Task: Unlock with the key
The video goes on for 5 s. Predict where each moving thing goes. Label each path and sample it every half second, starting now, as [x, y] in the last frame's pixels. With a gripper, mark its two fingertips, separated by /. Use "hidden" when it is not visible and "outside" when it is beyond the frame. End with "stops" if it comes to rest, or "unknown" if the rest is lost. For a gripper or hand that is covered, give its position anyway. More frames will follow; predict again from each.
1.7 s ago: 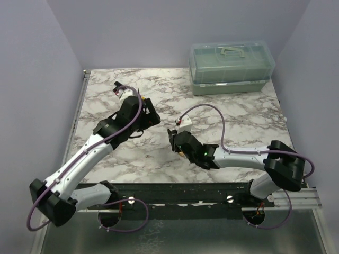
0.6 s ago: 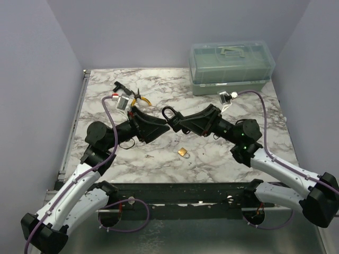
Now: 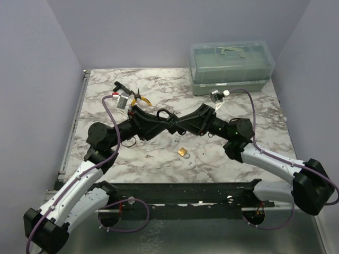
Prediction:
robot's right gripper: [176, 122]/[175, 120] [174, 122]/[173, 121] [175, 123]/[175, 116] [178, 134]/[181, 126] [176, 135]/[177, 133] [175, 133]/[175, 133] [173, 132]/[173, 132] [174, 131]/[174, 131] [179, 133]/[173, 127] [180, 132]/[181, 120] [173, 131]/[175, 123]

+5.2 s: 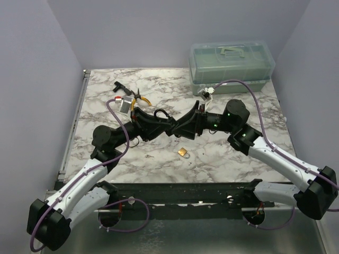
black padlock: [167, 123] [168, 123] [168, 125] [168, 127] [168, 128] [168, 129] [168, 128] [168, 131] [164, 131] stops
black-headed key: [177, 134] [178, 135] [178, 137] [179, 138] [179, 139] [179, 139] [179, 139] [178, 141] [173, 143] stops
robot's left gripper: [169, 120]/[170, 123] [170, 120]/[171, 123] [169, 122]/[171, 127] [163, 122]/[168, 129] [157, 121]/[164, 122] [157, 119]/[162, 121] [157, 123]/[160, 124] [160, 123]/[161, 123] [162, 121]/[163, 121] [157, 119]/[163, 122] [148, 120]/[155, 123]
robot's right gripper: [172, 131]/[174, 124] [170, 130]/[171, 127] [170, 132]/[171, 129] [171, 134]/[172, 131] [171, 134]/[172, 132] [170, 134]/[171, 132] [171, 134]/[172, 132] [170, 136]/[171, 134] [167, 140]/[168, 138] [163, 138]/[164, 136] [165, 137]/[167, 135]

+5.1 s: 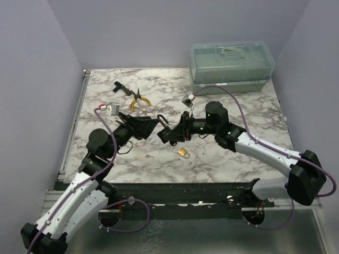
black padlock: [165, 130] [164, 131] [164, 131] [166, 129] [177, 121] [199, 113] [210, 118] [210, 120] stops
black-headed key: [173, 142] [172, 144] [172, 143] [173, 143] [182, 135] [200, 126] [210, 128] [211, 129] [211, 130] stops
robot's left gripper: [151, 117]/[158, 119] [163, 116]/[167, 116] [166, 119]/[166, 119] [163, 117]/[169, 127] [146, 107]/[159, 113] [129, 110]/[148, 112] [127, 113]/[146, 115] [128, 114]/[147, 117] stops
robot's right gripper: [165, 138]/[167, 136] [165, 138]/[166, 136] [163, 141]/[163, 138] [165, 138]/[166, 136] [173, 129]/[176, 128] [199, 116]/[203, 116] [206, 123]/[209, 125] [207, 123]/[209, 125] [206, 123]/[211, 127] [208, 121]/[217, 127] [215, 115]/[226, 121]

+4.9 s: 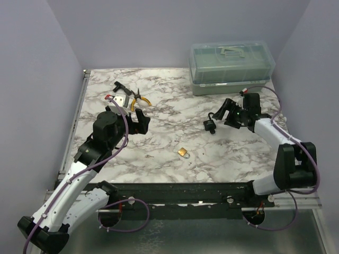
robot's right gripper: [214, 116]/[225, 123] [198, 130]/[209, 135] [185, 144]/[196, 153] [182, 147]/[192, 155] [180, 148]/[189, 154] [182, 150]/[186, 153] [177, 146]/[189, 143] [175, 146]/[189, 150] [174, 153]/[188, 158] [175, 147]/[190, 150] [172, 143]/[185, 145]

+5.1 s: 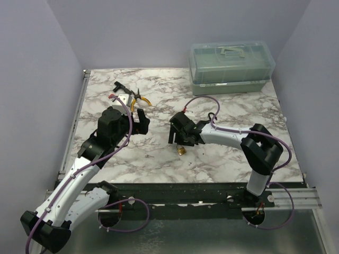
small brass padlock: [181, 150] [181, 150] [181, 150] [181, 150] [180, 149] [178, 148] [172, 144] [171, 142] stops
robot's left gripper: [130, 117]/[149, 119] [130, 117]/[149, 119] [130, 117]/[149, 119] [130, 117]/[149, 119] [130, 117]/[148, 120] [130, 117]/[148, 120] [130, 117]/[148, 120] [132, 122]/[149, 122] [135, 146]/[149, 140] [141, 157]/[149, 154] [145, 156]/[150, 155]
robot's right gripper: [170, 141]/[183, 143] [175, 146]/[186, 145] [176, 151]/[186, 149] [177, 152]/[185, 150] [177, 153]/[186, 151] [175, 151]/[181, 149] [169, 145]/[175, 144] [166, 141]/[178, 140] [177, 138]/[190, 137] [182, 141]/[195, 140] [183, 140]/[195, 139]

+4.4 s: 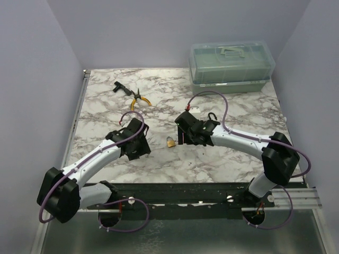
small silver key: [149, 156] [150, 155] [151, 155] [152, 151] [154, 143] [157, 136] [159, 135] [159, 135] [162, 136] [167, 141] [177, 154]
robot's left gripper: [140, 156]/[149, 152] [144, 157]/[150, 155] [146, 156]/[149, 155] [149, 153]/[149, 153] [151, 143]/[151, 143] [154, 134]/[154, 134] [156, 135]/[156, 135] [157, 134]/[157, 134] [152, 136]/[160, 133] [162, 137]/[167, 138] [175, 143]/[176, 146]
robot's right gripper: [181, 140]/[194, 139] [182, 140]/[195, 139] [183, 140]/[195, 140] [184, 141]/[196, 141] [179, 138]/[189, 138] [164, 133]/[171, 132] [158, 133]/[162, 133] [159, 134]/[159, 134] [163, 134]/[163, 134] [170, 144]/[170, 144] [179, 151]/[179, 151]

